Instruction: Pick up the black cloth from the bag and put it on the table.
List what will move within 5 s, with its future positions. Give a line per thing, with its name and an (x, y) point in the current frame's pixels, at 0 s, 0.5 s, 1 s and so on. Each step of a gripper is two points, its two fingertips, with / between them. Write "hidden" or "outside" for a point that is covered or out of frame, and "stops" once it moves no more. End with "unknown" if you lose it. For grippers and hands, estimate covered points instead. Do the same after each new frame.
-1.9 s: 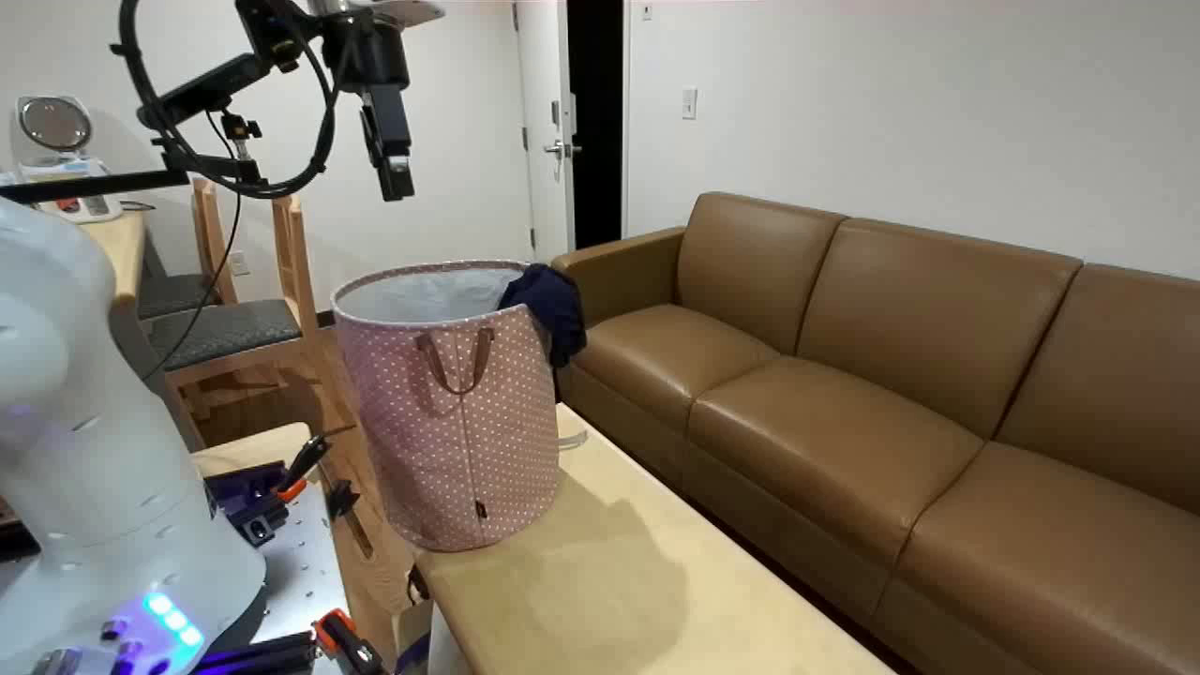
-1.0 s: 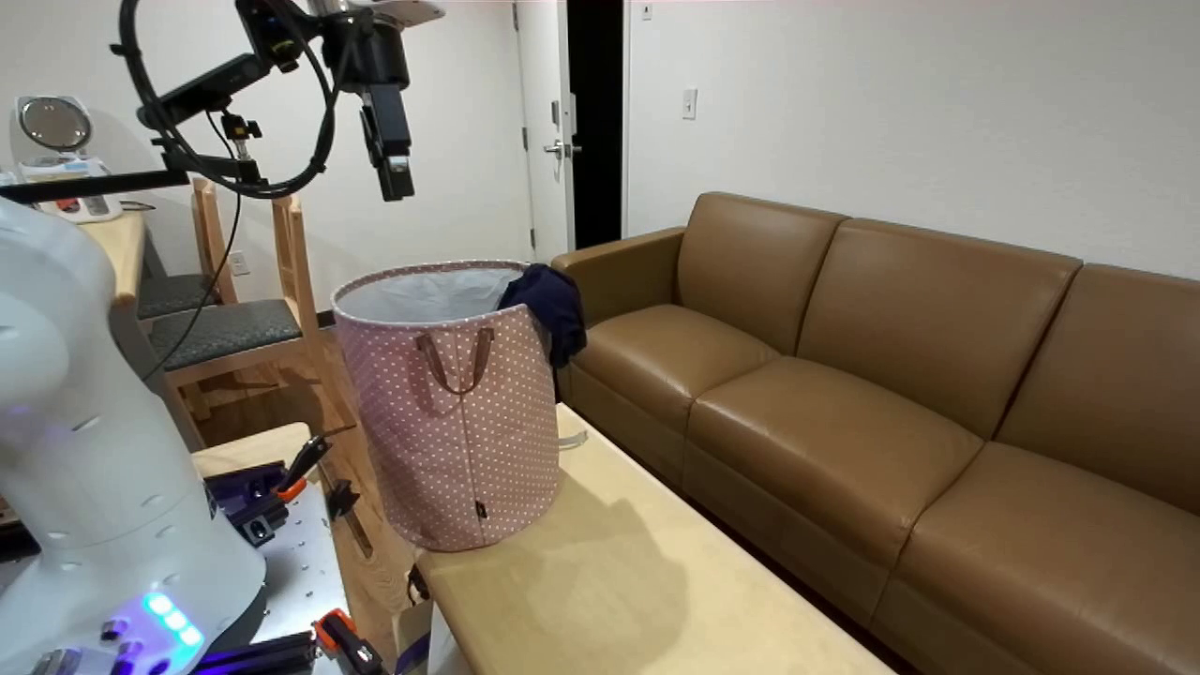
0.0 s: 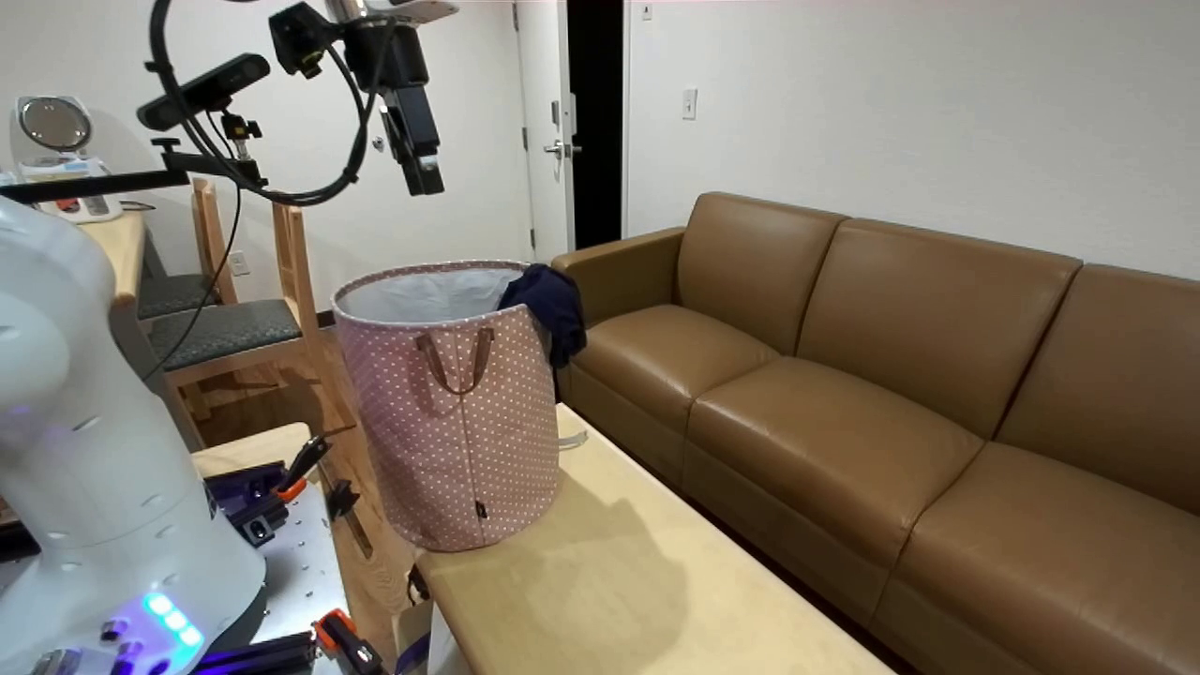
gripper: (435, 193)/(423, 195) (473, 199)/(456, 193) (484, 229)/(463, 216) (485, 235)/(465, 221) (486, 270)/(477, 245) (495, 301)/(496, 280) (488, 322)/(498, 305) (491, 343)/(504, 332) (498, 345)/(505, 341) (510, 329)/(511, 329) (517, 286)/(517, 285)

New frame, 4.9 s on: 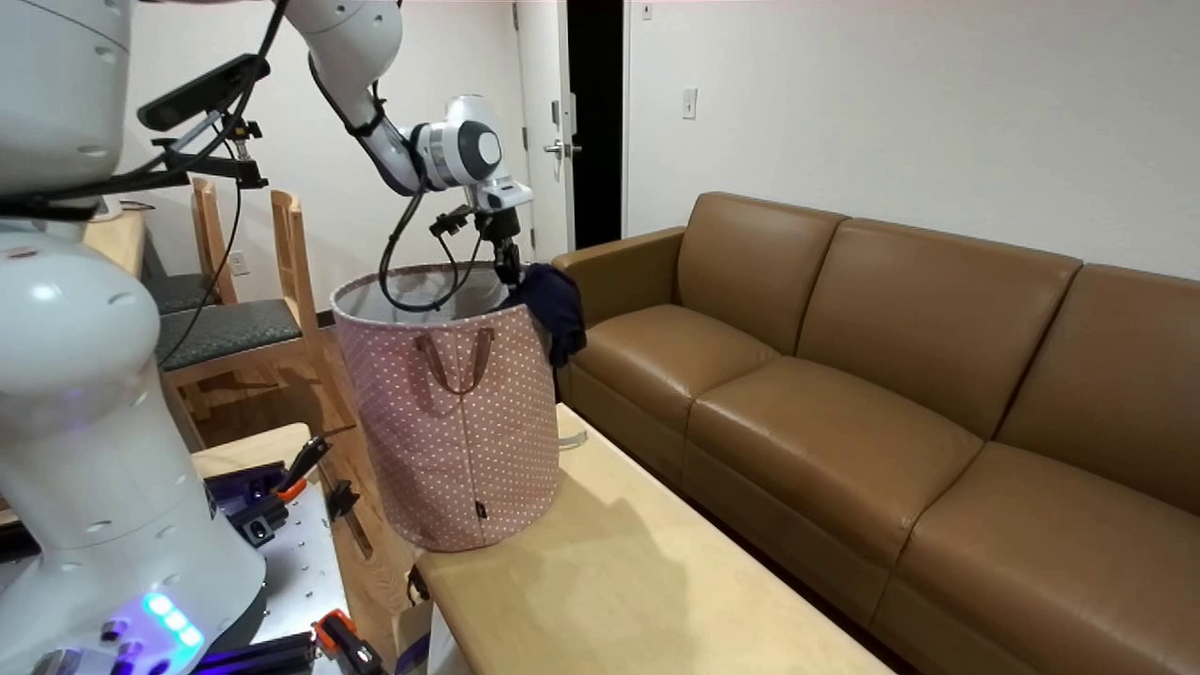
gripper: (518, 300)/(519, 298) (504, 252)/(504, 250) (503, 252)/(504, 245) (508, 284)/(514, 269) (520, 324)/(530, 308) (529, 347)/(539, 334) (546, 347)/(550, 343) (558, 341)/(560, 340) (563, 282)/(565, 281) (556, 228)/(559, 227) (537, 255)/(541, 253)

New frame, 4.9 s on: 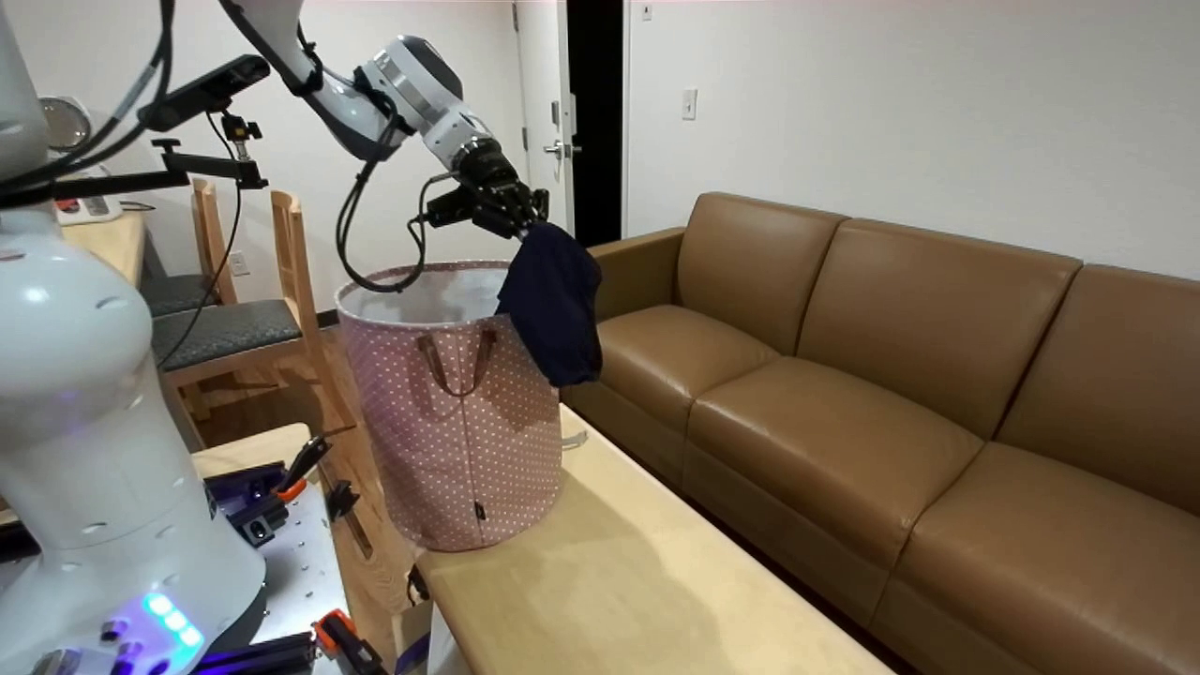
black cloth: (553, 304) (545, 313) (537, 323) (543, 363) (550, 407) (544, 443) (539, 462) (551, 453) (576, 492) (590, 581) (593, 594)
gripper: (546, 248)/(550, 247) (507, 257)/(512, 255) (528, 261)/(533, 258) (529, 292)/(534, 290) (550, 339)/(556, 338) (534, 374)/(540, 374) (540, 422)/(545, 423) (549, 407)/(553, 410) (594, 455)/(597, 457) (590, 524)/(592, 527) (592, 534)/(593, 537)

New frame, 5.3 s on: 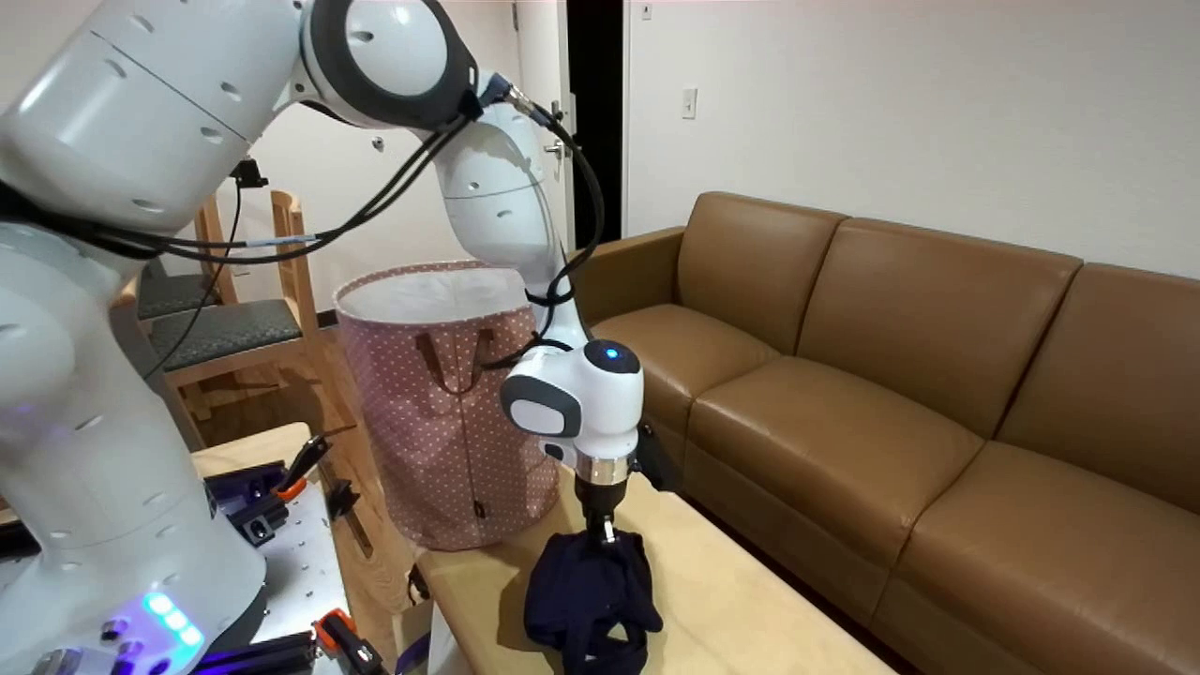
gripper: (594, 547)/(595, 551) (596, 560)/(598, 566) (593, 524)/(606, 553) (590, 463)/(618, 507) (568, 425)/(606, 462) (570, 438)/(628, 457) (575, 415)/(641, 417) (575, 400)/(639, 390) (580, 391)/(640, 374) (592, 358)/(638, 334) (597, 351)/(631, 325)

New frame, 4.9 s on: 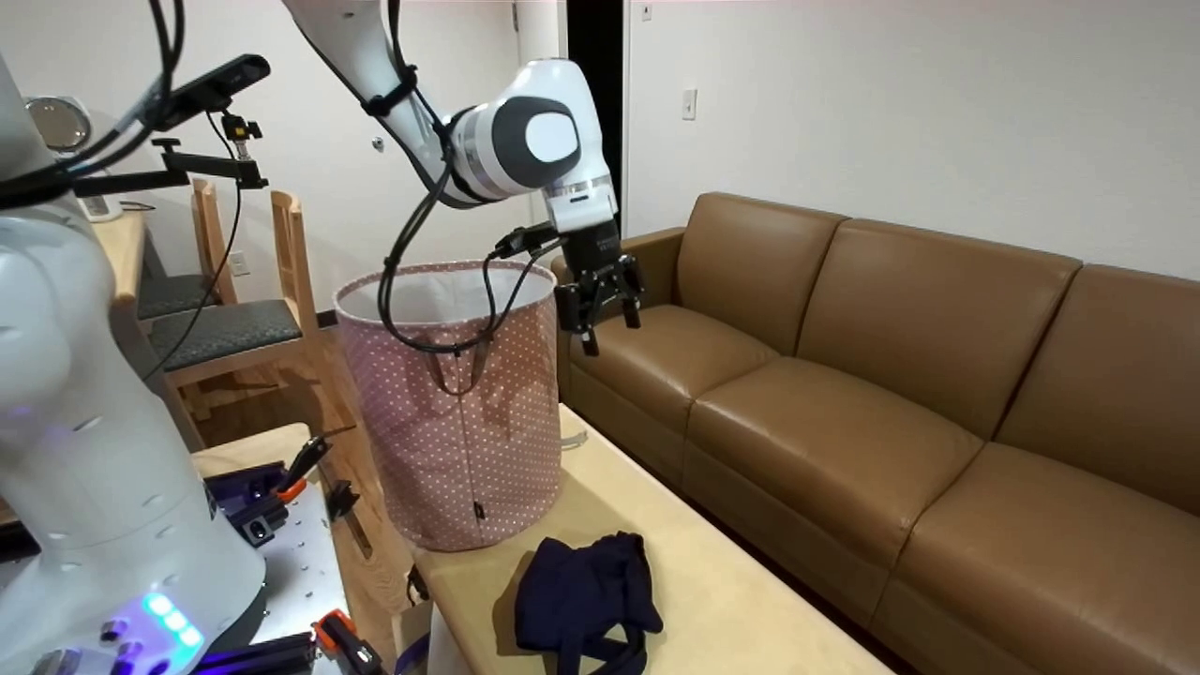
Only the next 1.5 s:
gripper: (595, 354)/(634, 329) (599, 341)/(623, 315) (607, 330)/(614, 305) (600, 315)/(586, 294)

